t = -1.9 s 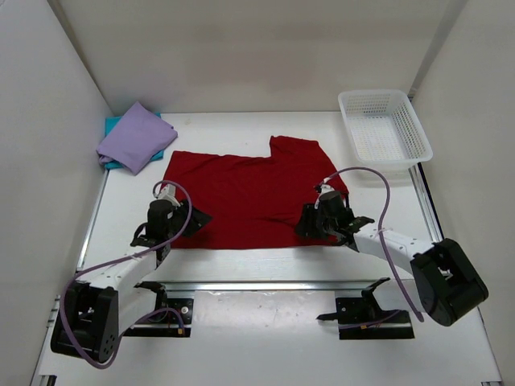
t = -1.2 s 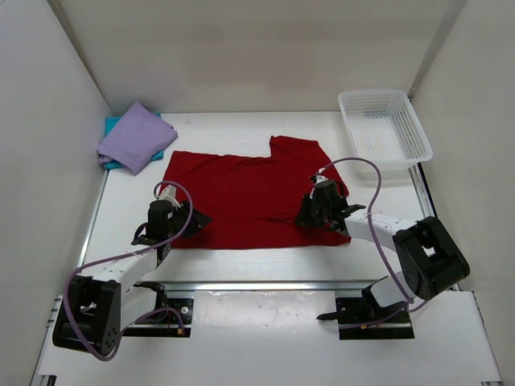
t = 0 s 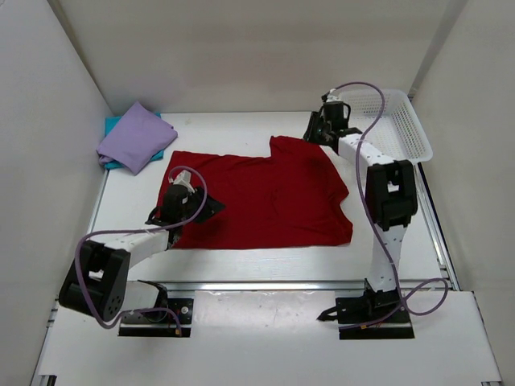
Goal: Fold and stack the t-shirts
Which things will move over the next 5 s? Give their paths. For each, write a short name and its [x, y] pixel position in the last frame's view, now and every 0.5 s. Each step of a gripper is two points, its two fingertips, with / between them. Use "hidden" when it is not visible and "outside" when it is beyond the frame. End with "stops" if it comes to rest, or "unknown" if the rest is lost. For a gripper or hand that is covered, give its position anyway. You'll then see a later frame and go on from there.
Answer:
red t-shirt: [255, 199] [255, 199] [255, 199] [255, 199] [255, 199] [255, 199] [254, 199] [252, 201] [250, 206] stops
robot's left gripper: [218, 209]/[224, 205] [215, 200]/[220, 196] [216, 199]/[221, 195] [217, 200]/[221, 196] [216, 204]/[220, 200] [215, 205]/[220, 201] [215, 204]/[220, 200] [218, 202]/[222, 198] [219, 199]/[223, 195] [218, 202]/[222, 198] [213, 197]/[216, 193]
robot's right gripper: [303, 138]/[309, 139] [299, 136]/[313, 138] [295, 136]/[302, 137] [288, 135]/[303, 135] [285, 136]/[300, 136] [284, 138]/[297, 138] [285, 142]/[287, 142] [282, 148]/[284, 148] [292, 178]/[294, 178] [300, 180]/[304, 179] [294, 179]/[303, 179]

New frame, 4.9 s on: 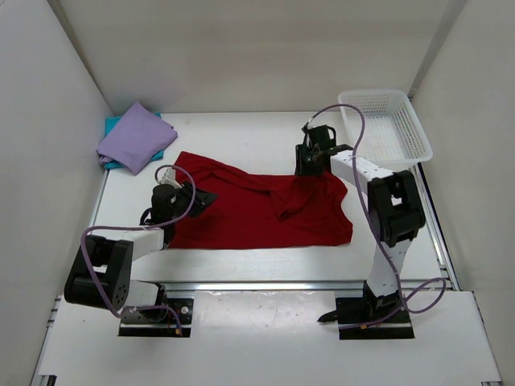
red t-shirt: [249, 208] [249, 208] [249, 208] [249, 208] [249, 207] [249, 207] [249, 207] [249, 207] [249, 207] [254, 199] [253, 200]
robot's left gripper: [213, 199]/[217, 195] [209, 194]/[213, 189] [209, 194]/[212, 190] [201, 184]/[204, 179] [178, 158]/[182, 154] [175, 149]/[182, 145] [181, 148]/[187, 146] [178, 151]/[184, 149] [180, 153]/[181, 152] [178, 154]/[178, 154] [167, 154]/[167, 154]
robot's right gripper: [296, 174]/[304, 174] [294, 176]/[300, 176] [295, 179]/[298, 179] [298, 172]/[300, 172] [307, 149]/[309, 149] [303, 144]/[305, 144] [305, 141]/[307, 142] [304, 142]/[306, 142] [304, 142]/[306, 142] [319, 115]/[320, 115] [319, 124]/[321, 125]

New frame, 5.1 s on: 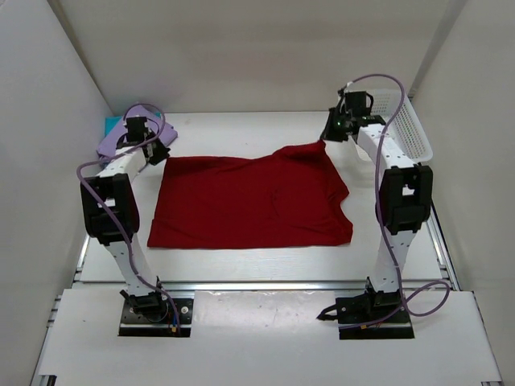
red t-shirt: [252, 200] [252, 210] stops
robot's left gripper: [167, 155]/[167, 155] [155, 174]/[155, 174] [154, 182]/[154, 182] [157, 206]/[157, 206] [155, 192]/[158, 186] [218, 202]/[223, 199] [233, 213]/[238, 211] [242, 222]/[247, 220] [241, 225]/[246, 223] [237, 214]/[242, 212] [247, 192]/[252, 190]
robot's right gripper: [320, 138]/[322, 138] [333, 167]/[335, 167] [343, 197]/[345, 198] [343, 223]/[345, 224] [334, 205]/[337, 206] [300, 194]/[309, 196] [298, 194]/[302, 195] [299, 183]/[301, 183] [292, 199]/[294, 199] [300, 219]/[302, 218] [315, 197]/[317, 197]

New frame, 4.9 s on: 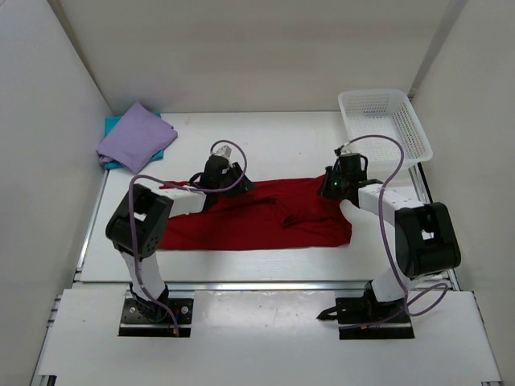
robot's left gripper: [249, 189]/[254, 186] [246, 195]/[251, 192] [244, 197]/[248, 194] [242, 203]/[246, 200] [234, 204]/[237, 200] [256, 201]/[261, 199] [259, 218]/[264, 216] [260, 216]/[264, 215] [266, 208]/[271, 207] [270, 209]/[271, 209] [270, 203]/[270, 203]
robot's right gripper: [317, 193]/[318, 193] [313, 233]/[315, 233] [326, 219]/[328, 219] [326, 214]/[328, 214] [327, 232]/[329, 233] [295, 200]/[297, 201] [271, 197]/[277, 196] [275, 200]/[277, 199] [276, 195]/[278, 194] stops

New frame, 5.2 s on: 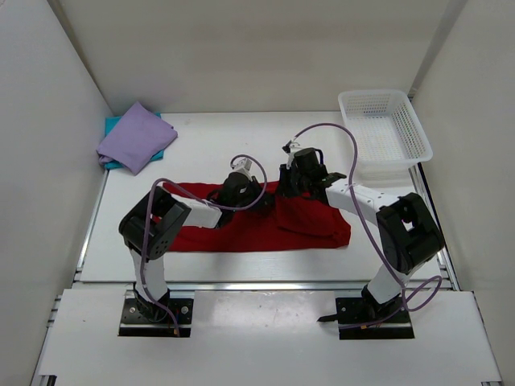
red t-shirt: [250, 216] [250, 216] [249, 216] [248, 217] [247, 217] [249, 217] [252, 217] [251, 214] [237, 190] [239, 179] [239, 179]
robot's left gripper: [274, 198]/[274, 198] [266, 202]/[267, 202] [246, 196]/[249, 195] [224, 194]/[226, 192] [216, 200]/[218, 198] [198, 198]/[199, 196] [194, 189]/[195, 186] [235, 196]/[237, 195] [225, 205]/[228, 204] [221, 224]/[222, 223] [220, 215]/[220, 215]
robot's right gripper: [276, 191]/[278, 191] [277, 193]/[278, 193] [275, 201]/[282, 200] [328, 222]/[335, 224] [329, 229]/[331, 230] [340, 226]/[342, 227] [338, 220]/[349, 226] [308, 211]/[310, 212] [279, 151]/[281, 151] [277, 114]/[280, 114] [265, 183]/[274, 183]

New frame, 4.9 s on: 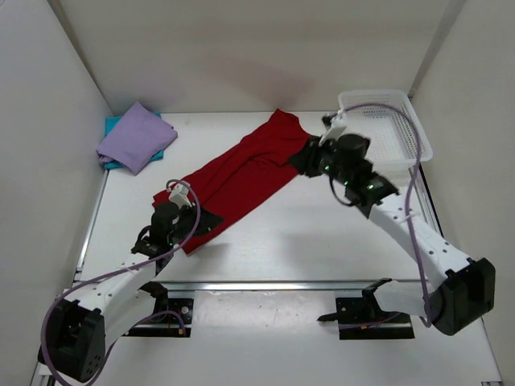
red t-shirt: [239, 179] [239, 179] [246, 182] [273, 194] [280, 198] [282, 200] [282, 201] [280, 202] [281, 184] [283, 177] [283, 175]
robot's left gripper: [222, 218]/[222, 218] [216, 208]/[217, 208] [217, 210]/[218, 209] [223, 239]/[232, 239] [235, 254]/[245, 255] [239, 262]/[249, 265] [245, 272]/[247, 272] [234, 270]/[234, 270] [247, 199]/[247, 199] [253, 169]/[253, 169] [239, 177]/[246, 172]
robot's right gripper: [284, 162]/[290, 161] [228, 223]/[239, 224] [248, 225]/[250, 226] [308, 234]/[316, 237] [310, 266]/[318, 269] [318, 271]/[327, 275] [319, 272]/[321, 274] [309, 276]/[311, 277] [319, 212]/[321, 213] [320, 175]/[322, 176] [319, 165]/[328, 170]

